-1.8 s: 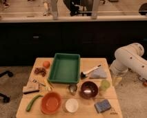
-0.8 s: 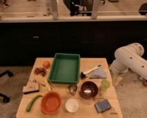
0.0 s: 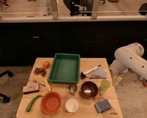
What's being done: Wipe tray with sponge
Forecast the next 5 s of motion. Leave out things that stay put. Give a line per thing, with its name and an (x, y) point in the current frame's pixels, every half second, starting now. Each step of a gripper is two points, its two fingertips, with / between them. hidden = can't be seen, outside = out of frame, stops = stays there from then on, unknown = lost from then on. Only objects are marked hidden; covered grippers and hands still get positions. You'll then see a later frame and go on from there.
robot's right gripper: (114, 85)/(110, 69) (116, 86)/(111, 69) (122, 91)/(114, 74) (123, 100)/(114, 82) (122, 107)/(113, 88) (120, 109)/(109, 90) (119, 109)/(108, 90) (118, 110)/(106, 92) (115, 112)/(102, 95) (112, 112)/(101, 94) (111, 111)/(101, 94)

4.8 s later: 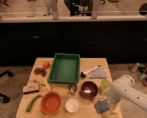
blue sponge: (103, 106) (103, 106) (103, 106) (103, 106) (103, 106) (102, 105) (102, 102) (103, 99) (100, 96) (87, 94) (75, 93)
robot's right gripper: (111, 110)/(101, 93) (111, 114)/(101, 96) (110, 116)/(100, 99) (108, 115)/(96, 99) (106, 112)/(97, 100) (103, 106)/(100, 102) (103, 101)/(102, 100) (104, 98)/(103, 97) (101, 94)/(100, 93) (88, 92)/(87, 91) (76, 91)/(76, 90)

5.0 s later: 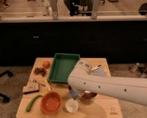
blue sponge: (75, 93) (71, 90) (68, 88) (66, 87) (65, 87) (63, 85) (60, 81) (58, 78) (58, 76) (57, 74) (59, 72)
robot's right gripper: (76, 91)/(76, 90) (72, 87)/(71, 86) (69, 85)/(68, 84) (68, 85)/(67, 84) (68, 85)/(67, 84) (64, 83)/(64, 82) (62, 80)/(61, 79) (60, 77)/(59, 77) (59, 75)/(58, 74) (58, 73)/(58, 73) (60, 71)/(60, 71)

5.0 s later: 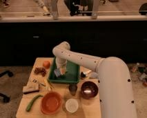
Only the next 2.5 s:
blue sponge: (59, 72) (61, 73) (64, 74) (66, 74) (61, 74) (59, 74)
robot's right gripper: (60, 71)/(60, 71) (62, 73)/(61, 72) (64, 75)/(63, 75) (67, 73)/(67, 73) (62, 73)/(62, 72) (60, 75)/(59, 75)

